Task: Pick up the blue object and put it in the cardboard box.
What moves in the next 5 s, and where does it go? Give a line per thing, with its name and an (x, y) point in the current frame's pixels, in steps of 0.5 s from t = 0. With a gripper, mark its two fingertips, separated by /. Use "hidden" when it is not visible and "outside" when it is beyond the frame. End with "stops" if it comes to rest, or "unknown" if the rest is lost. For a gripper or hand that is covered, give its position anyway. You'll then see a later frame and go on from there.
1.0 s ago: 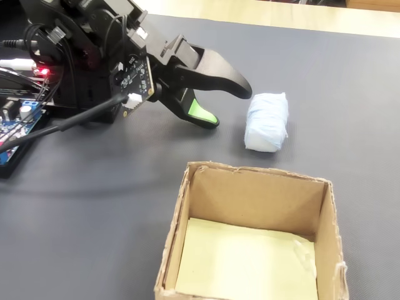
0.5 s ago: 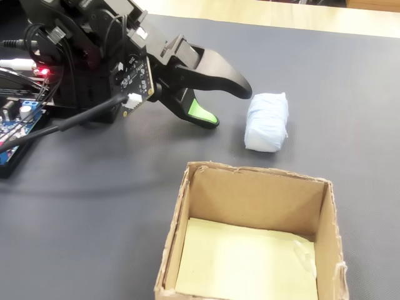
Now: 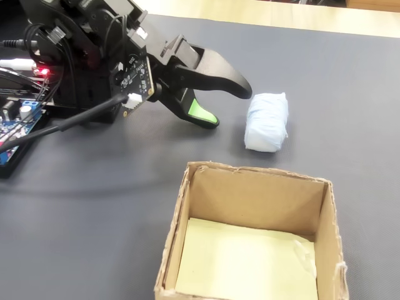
light blue yarn spool: (267, 122) (267, 122) (267, 122) (267, 122) (267, 122) (267, 122) (263, 117) (291, 93) (292, 78) (276, 136) (260, 194)
black gripper with green pad: (216, 124)/(249, 95) (216, 124)/(249, 95) (216, 124)/(249, 95) (223, 123)/(262, 100) (230, 122)/(274, 106) (238, 122)/(288, 112) (244, 122)/(285, 113) (269, 101)/(314, 78) (265, 81)/(322, 50) (270, 105)/(317, 74) (275, 130)/(311, 97)

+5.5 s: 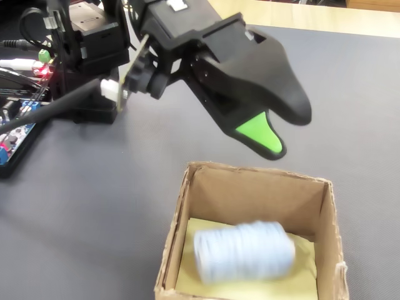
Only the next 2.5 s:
black gripper with green pad: (281, 154)/(306, 121) (259, 141)/(288, 109) (238, 128)/(270, 97) (224, 121)/(257, 90) (220, 123)/(254, 93) (217, 125)/(250, 95)

